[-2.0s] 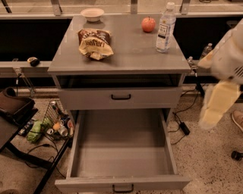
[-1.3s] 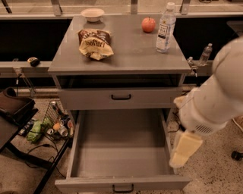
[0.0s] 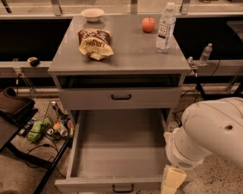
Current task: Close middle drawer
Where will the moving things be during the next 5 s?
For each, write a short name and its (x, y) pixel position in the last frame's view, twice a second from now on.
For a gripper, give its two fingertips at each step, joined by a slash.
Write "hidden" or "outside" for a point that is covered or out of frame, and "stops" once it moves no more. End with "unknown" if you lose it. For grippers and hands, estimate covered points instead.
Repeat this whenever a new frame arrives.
gray drawer with black handle: (122, 151) (122, 151) (122, 151) (122, 151) (122, 151) (122, 151) (122, 151) (122, 150) (122, 149) (122, 147) (122, 144)
robot gripper: (165, 135)/(165, 192) (163, 152)/(164, 192) (163, 176)/(165, 192) (164, 192)/(166, 192) (165, 192)/(165, 192) (162, 192)/(163, 192) (157, 192)/(158, 192) (154, 192)/(154, 192) (153, 190)/(153, 192) (153, 182)/(153, 185) (152, 177)/(151, 180)

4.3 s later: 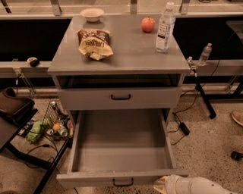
gray drawer with black handle: (122, 147) (122, 145) (122, 140) (122, 138) (121, 133) (121, 130) (121, 127) (121, 127) (121, 125) (121, 124) (121, 123)
robot gripper: (154, 184)/(153, 186) (152, 179)/(152, 182) (153, 177)/(152, 179) (147, 165)/(147, 168) (145, 156)/(144, 158) (144, 151)/(143, 153) (143, 145)/(142, 147) (141, 143)/(140, 145) (140, 141)/(140, 143) (140, 138)/(140, 140) (141, 136)/(140, 139)

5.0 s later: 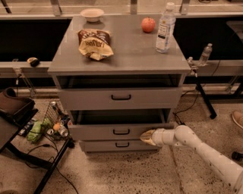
robot gripper: (141, 136)/(140, 139) (141, 135)/(141, 137) (141, 133)/(141, 136) (141, 132)/(139, 140) (142, 130)/(139, 144) (143, 128)/(139, 146) (142, 129)/(139, 142) (148, 143)/(147, 148) (160, 159)/(160, 162) (179, 173)/(179, 176) (208, 181)/(208, 185)

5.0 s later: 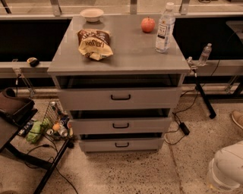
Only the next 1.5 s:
robot gripper: (208, 181)/(208, 185) (211, 178)/(211, 184) (212, 165)/(214, 189) (213, 153)/(216, 192)

